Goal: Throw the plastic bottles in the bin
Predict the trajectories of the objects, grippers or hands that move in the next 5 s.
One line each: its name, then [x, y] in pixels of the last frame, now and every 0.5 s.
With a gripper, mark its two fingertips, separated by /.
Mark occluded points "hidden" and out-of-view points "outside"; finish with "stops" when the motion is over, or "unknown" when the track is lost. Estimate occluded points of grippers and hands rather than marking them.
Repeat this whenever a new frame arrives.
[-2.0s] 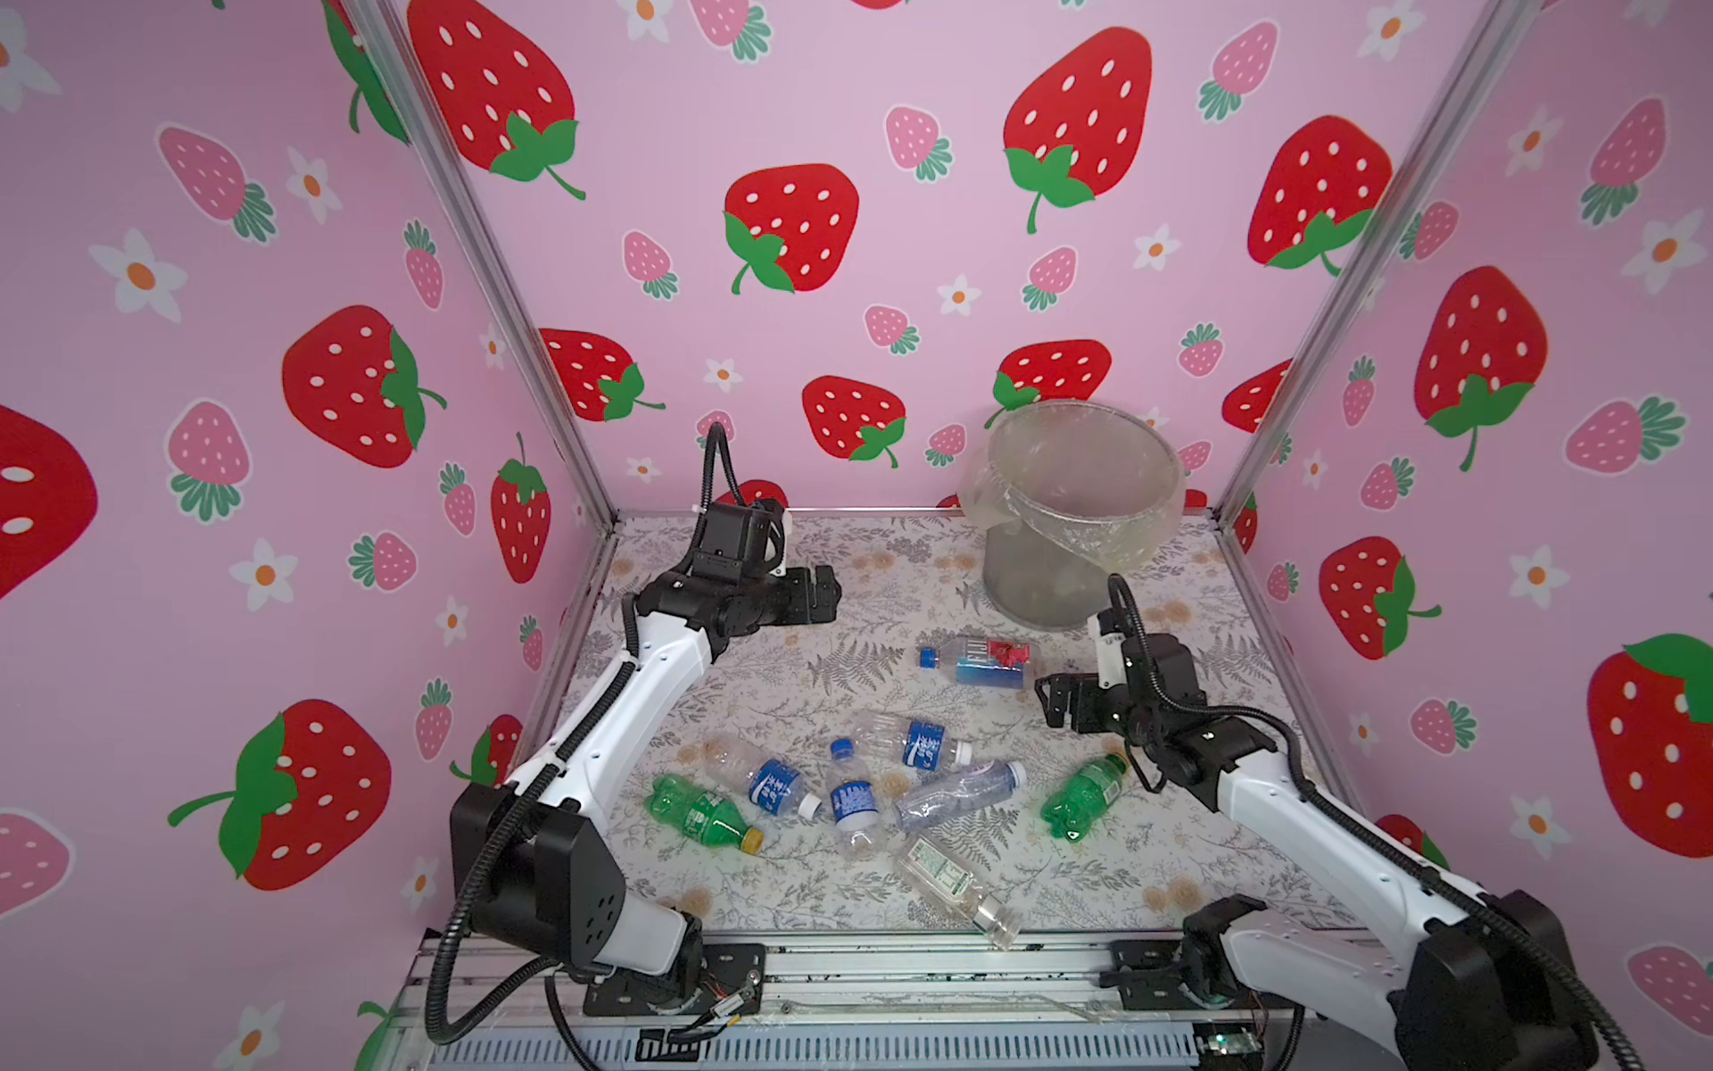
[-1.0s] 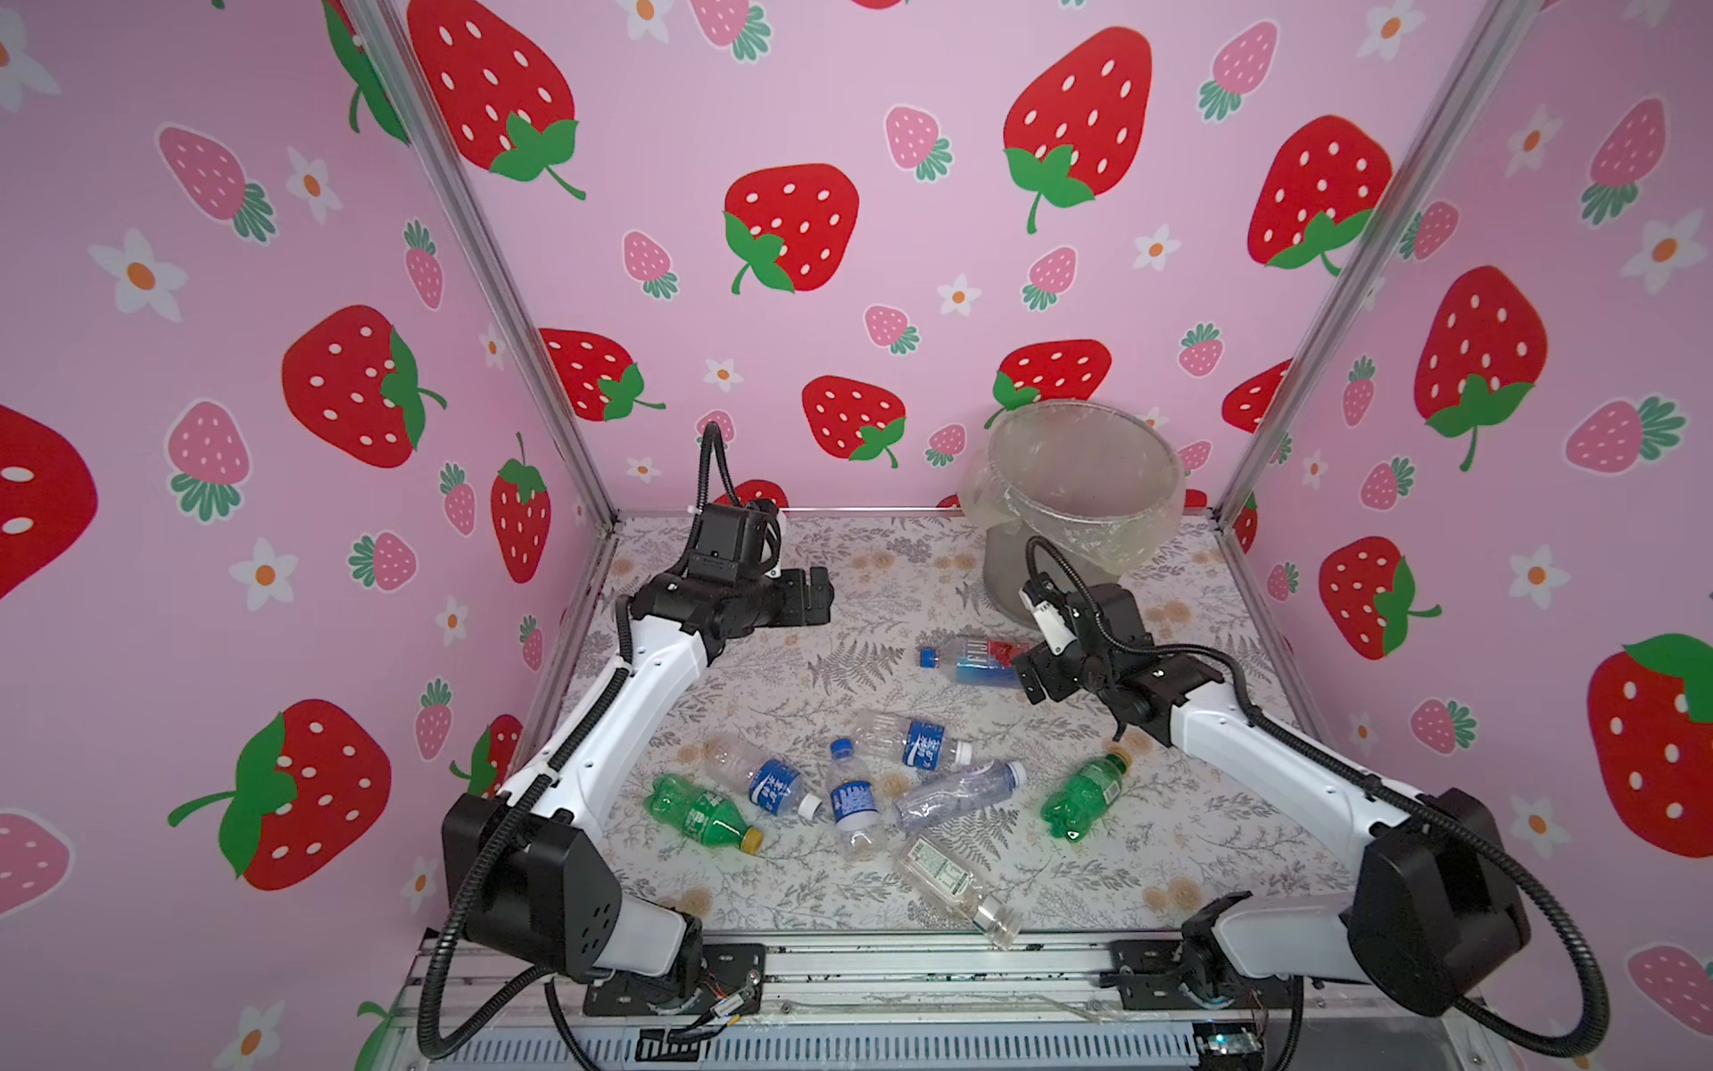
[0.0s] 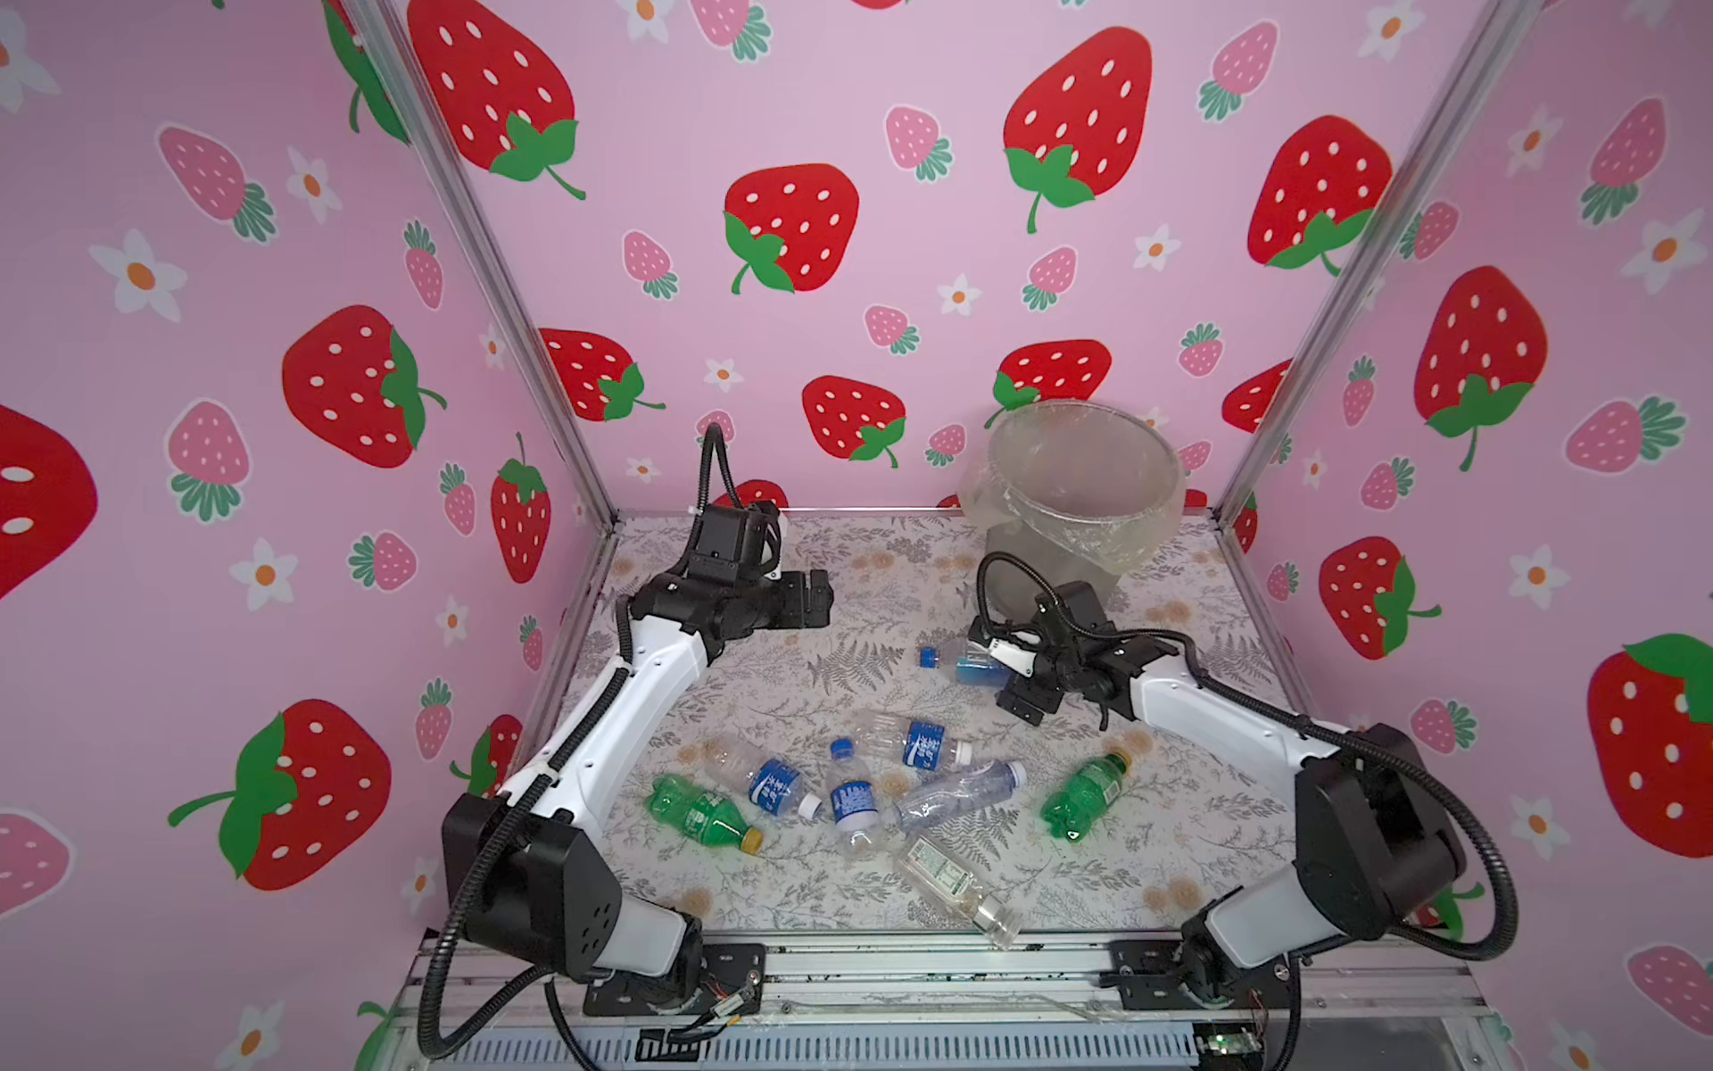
square clear bottle with blue cap: [977, 659] [977, 659] [977, 659] [977, 659] [977, 652] [975, 644] [983, 628] [1027, 605] [1098, 585] [1136, 557] [1132, 499]
robot's right gripper: [996, 697]/[1021, 638] [993, 691]/[1013, 632] [993, 692]/[1011, 634] [983, 690]/[998, 638] [979, 687]/[991, 648] [974, 668]/[996, 632] [969, 658]/[1000, 626] [1013, 637]/[1056, 611] [1082, 609]/[1134, 596] [1111, 600]/[1166, 592] [1107, 443]/[1191, 442]

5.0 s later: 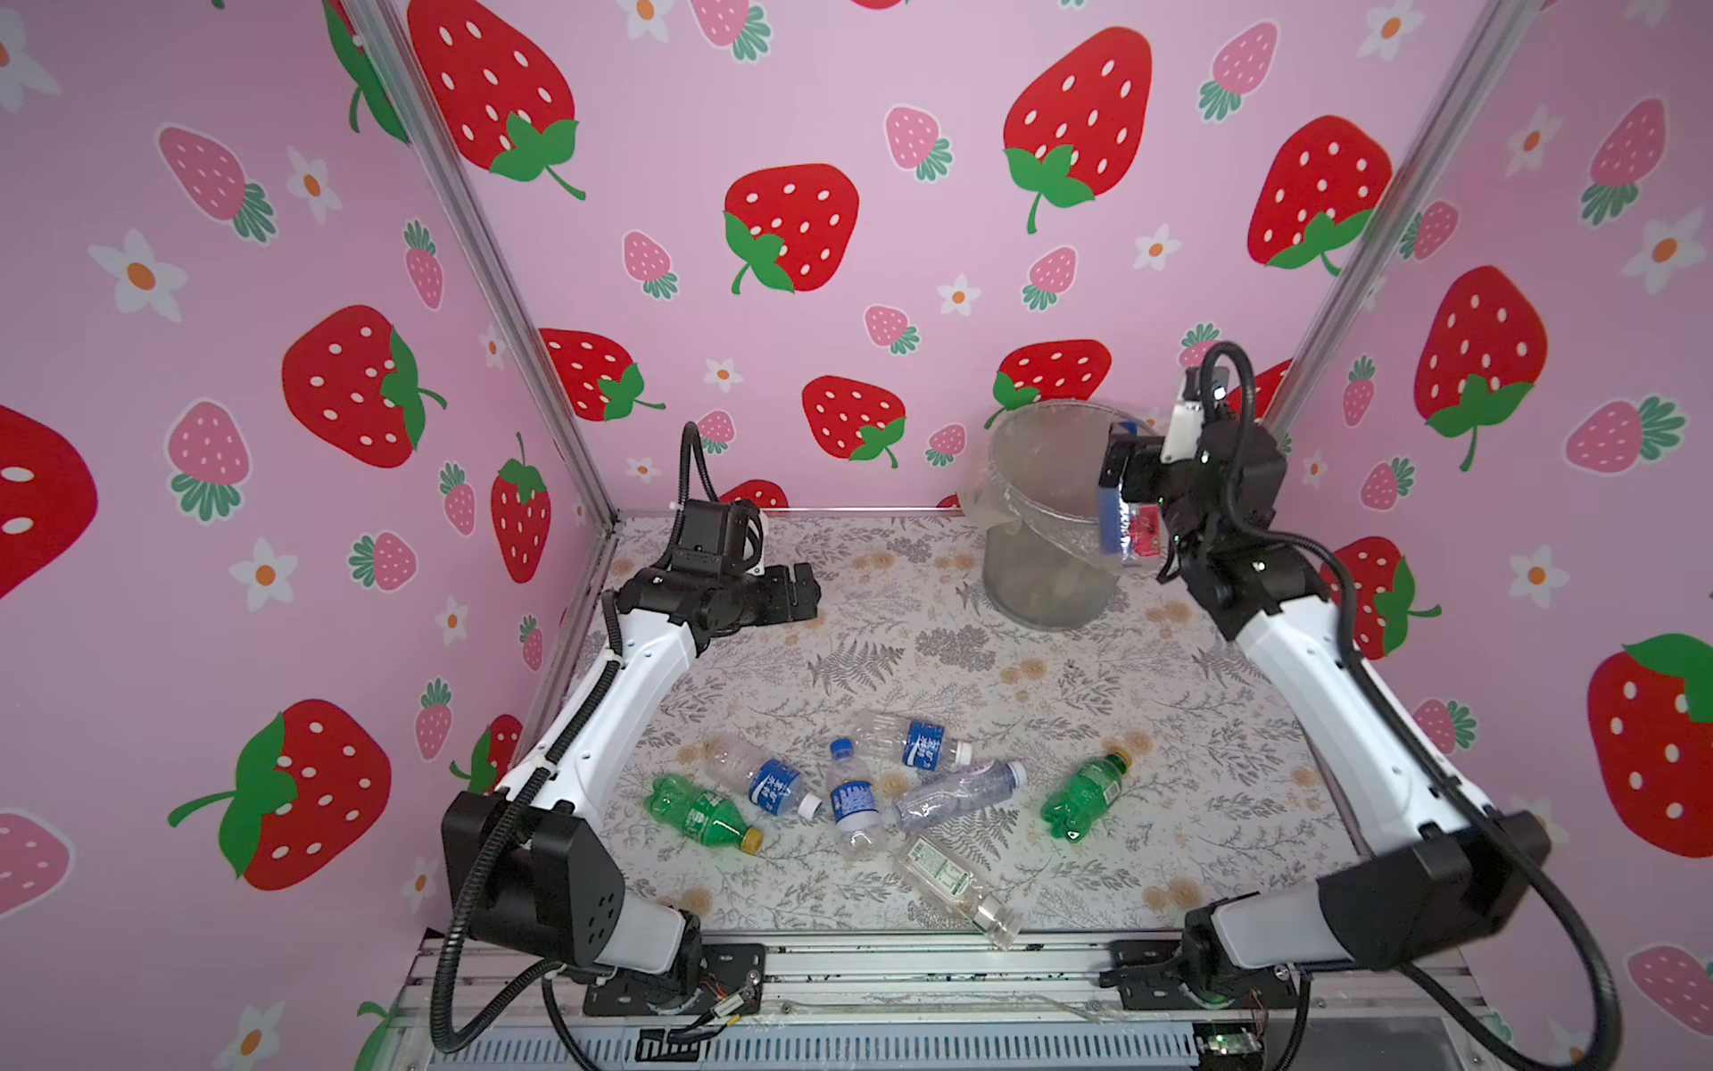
square clear bottle with blue cap: [1132, 495] [1100, 656] [1086, 670] [1095, 688] stops
green bottle with yellow cap: [1084, 795] [1122, 838] [1157, 834] [1142, 776] [1127, 747] [1124, 742] [1128, 744] [1133, 746] [1138, 742] [1142, 737] [1162, 703]
robot's right gripper: [1111, 427]/[1194, 428] [1127, 475]/[1206, 477] [1121, 553]/[1196, 564] [1115, 614]/[1185, 635] [1112, 656]/[1179, 683] [1109, 696]/[1170, 726] [1110, 734]/[1165, 764] [1107, 737]/[1159, 768] [1117, 744]/[1152, 765] [1122, 741]/[1157, 760] [1142, 701]/[1178, 718]

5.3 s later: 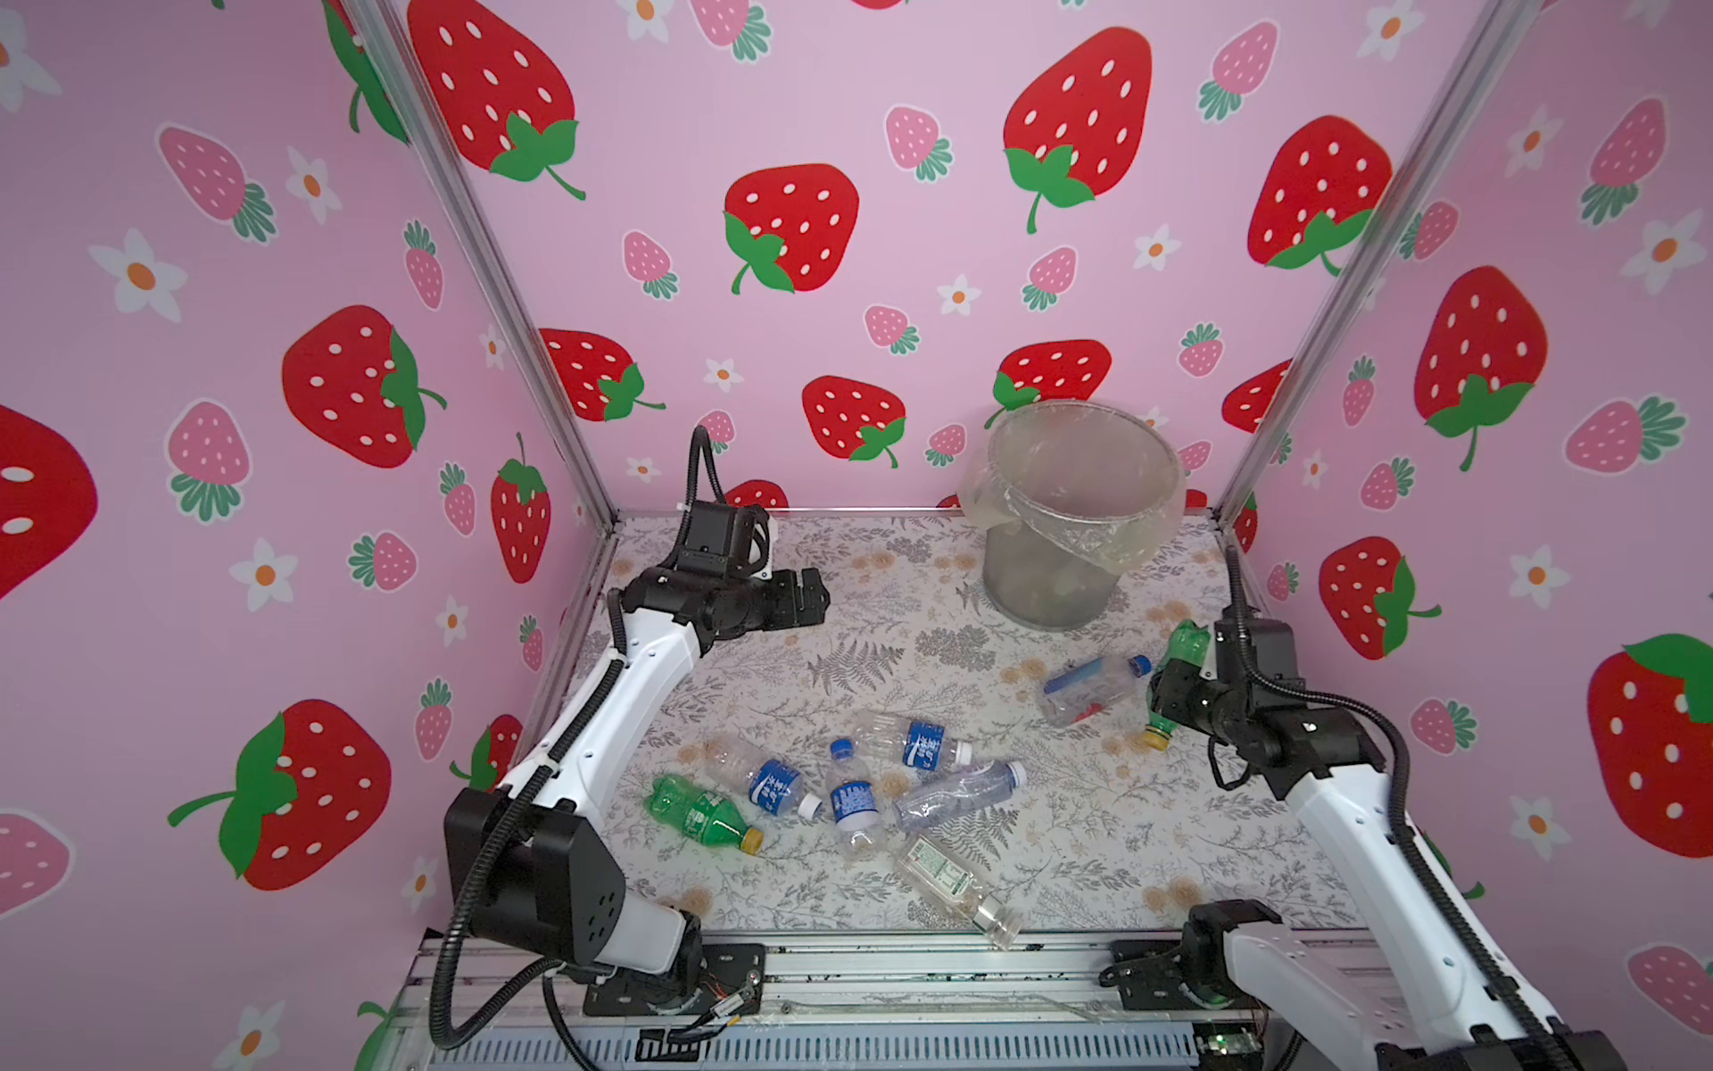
green bottle with yellow cap: [1175, 680] [1190, 632] [1199, 584] [1167, 535] [1058, 470] [1046, 558] [1044, 576] stops
robot's right gripper: [1157, 680]/[1195, 695] [1169, 635]/[1206, 645] [1167, 586]/[1204, 592] [1151, 526]/[1186, 534] [1095, 442]/[1159, 462] [1138, 519]/[1206, 543] [1133, 576]/[1198, 604] [1109, 629]/[1171, 658] [1094, 666]/[1151, 702] [1088, 677]/[1140, 718] [1081, 665]/[1130, 708]

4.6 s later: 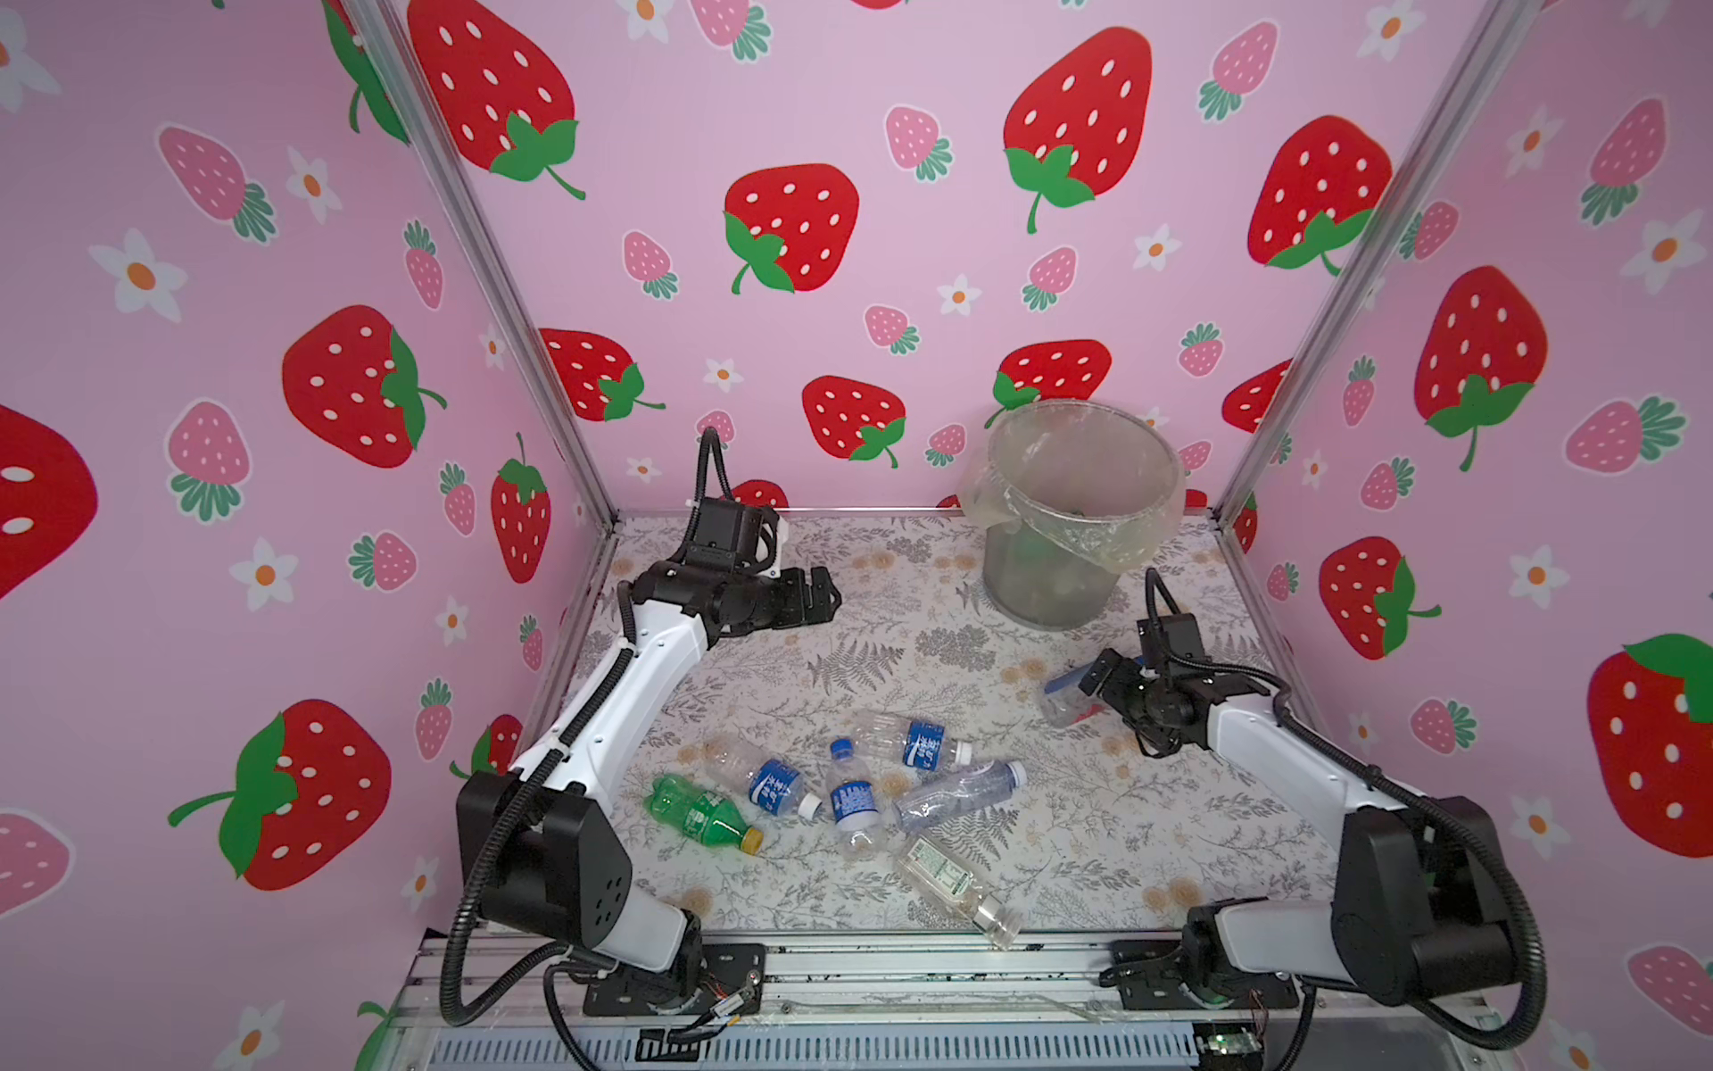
square clear bottle with blue cap: [1092, 688] [1092, 688] [1093, 689] [1102, 689] [1123, 682] [1162, 656] [1194, 629] [1195, 597] [1186, 544] [1136, 450] [1088, 444]
robot's right gripper: [1086, 678]/[1137, 721] [1078, 665]/[1127, 707] [1076, 663]/[1122, 703] [1080, 678]/[1115, 707] [1102, 670]/[1138, 696] [1133, 650]/[1172, 671] [1160, 625]/[1202, 644] [1166, 601]/[1210, 614] [1155, 557]/[1201, 565] [1143, 489]/[1189, 499] [1098, 429]/[1165, 447]

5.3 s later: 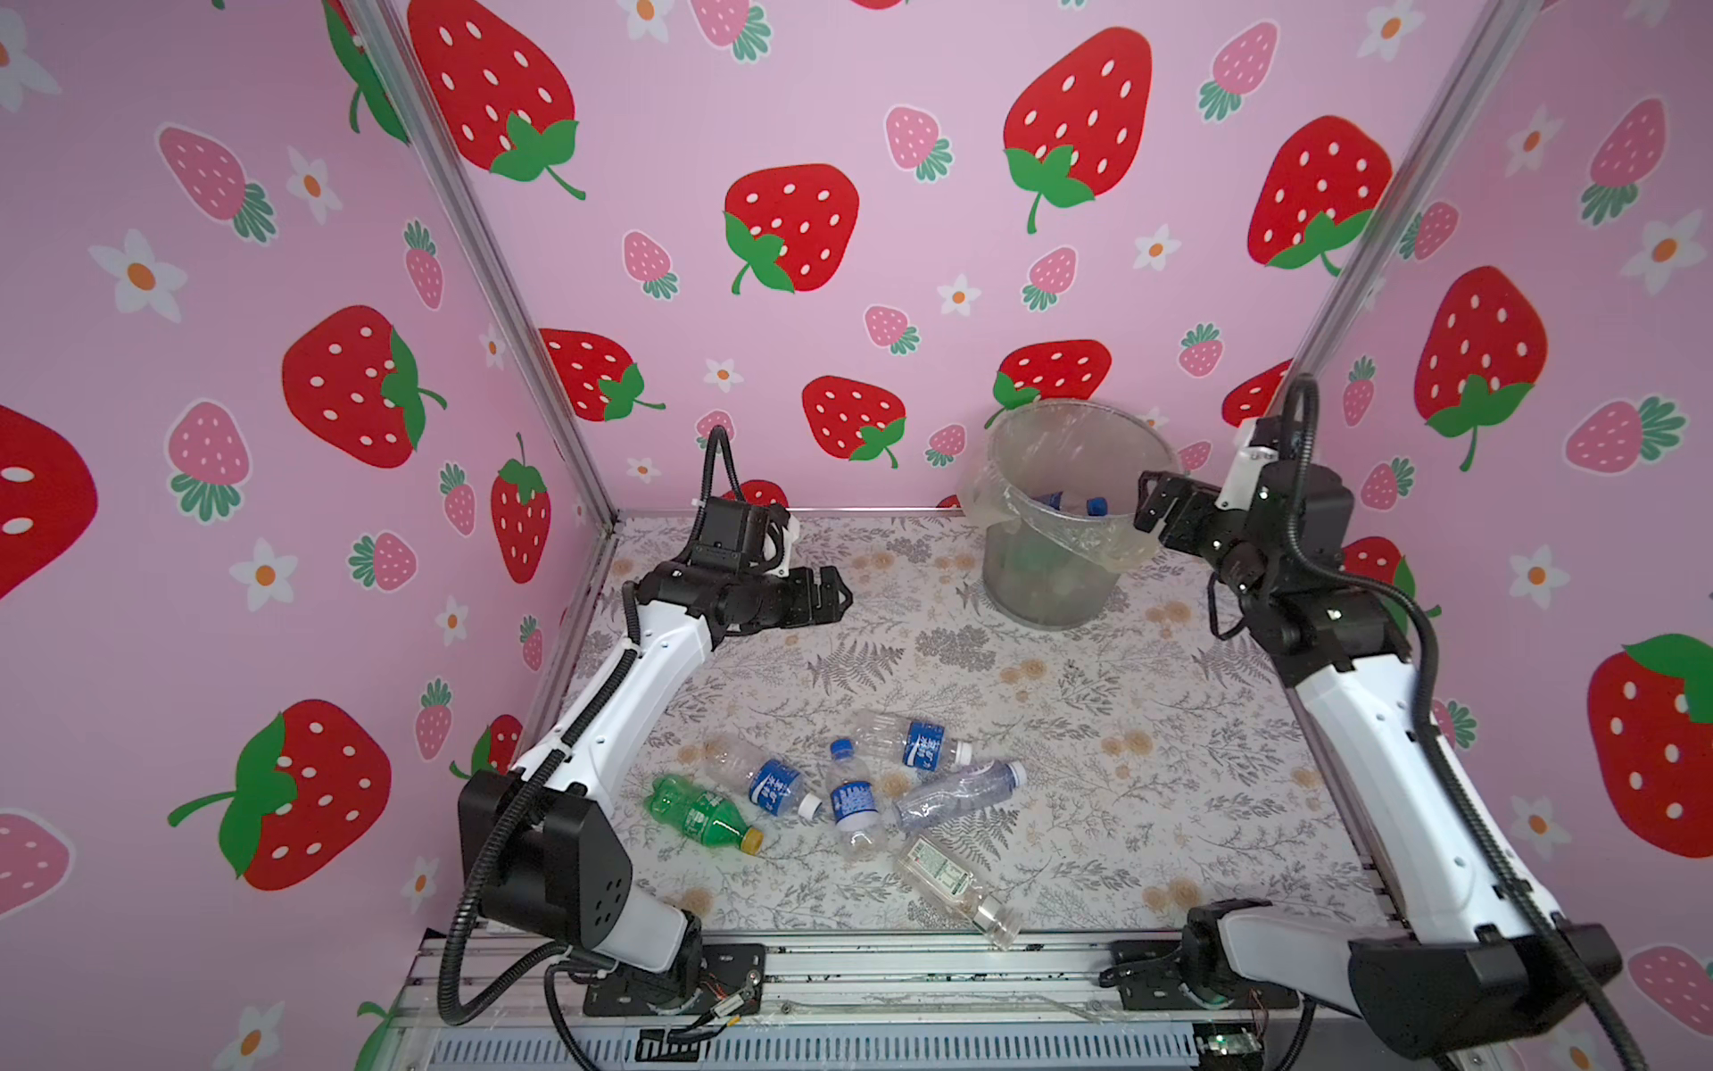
green bottle with yellow cap: [701, 811] [701, 811] [701, 811] [701, 811] [701, 811] [700, 813] [691, 821] [681, 810] [693, 744] [736, 680] [859, 568]
robot's left gripper: [793, 608]/[852, 599] [771, 614]/[833, 599] [696, 680]/[757, 636] [665, 774]/[718, 720] [668, 818]/[710, 769] [672, 844]/[711, 799] [667, 839]/[695, 807] [649, 826]/[679, 793] [661, 749]/[696, 723] [717, 679]/[753, 661] [851, 566]/[885, 560]
robot's right gripper: [1144, 477]/[1215, 498] [1126, 567]/[1193, 585] [1118, 597]/[1184, 611] [1108, 604]/[1173, 616] [1109, 604]/[1175, 615] [1110, 603]/[1176, 614] [1111, 606]/[1176, 617] [1110, 612]/[1175, 622] [1094, 641]/[1155, 651] [1090, 680]/[1150, 693] [1094, 691]/[1156, 704]

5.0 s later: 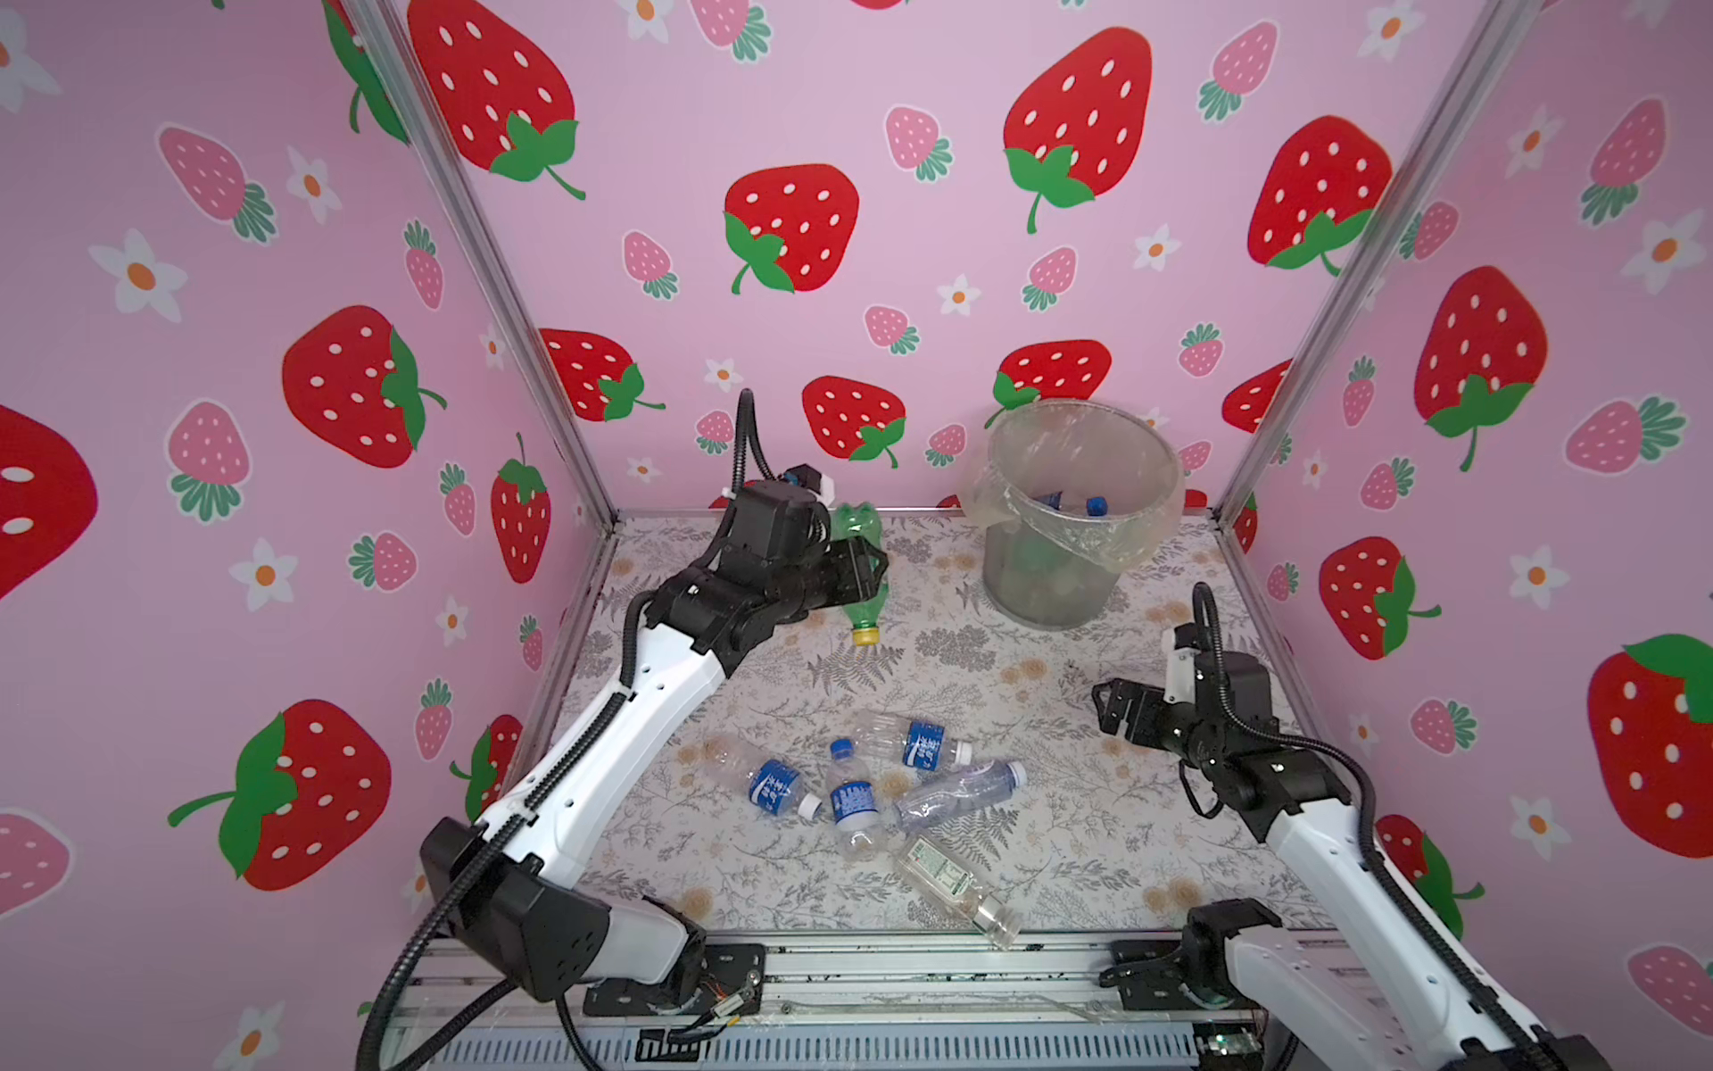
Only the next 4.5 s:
green bottle with yellow cap: [859, 568] [945, 508] [991, 483] [1019, 601] [989, 795] [1024, 890] [1018, 958] stops
robot's left gripper: [851, 566]/[885, 560] [940, 507]/[972, 506] [990, 492]/[1022, 496] [1040, 390]/[1104, 399] [986, 412]/[1055, 416] [884, 533]/[950, 536] [856, 556]/[924, 555] [847, 577]/[914, 577] [825, 601]/[894, 606] [813, 614]/[883, 625]
robot's right gripper: [1094, 691]/[1156, 704] [1098, 686]/[1160, 701] [1099, 682]/[1161, 697] [1100, 684]/[1163, 700] [1103, 684]/[1166, 702] [1085, 693]/[1143, 712] [1065, 701]/[1122, 718] [1051, 701]/[1110, 712] [1038, 748]/[1100, 759] [1011, 838]/[1080, 852]

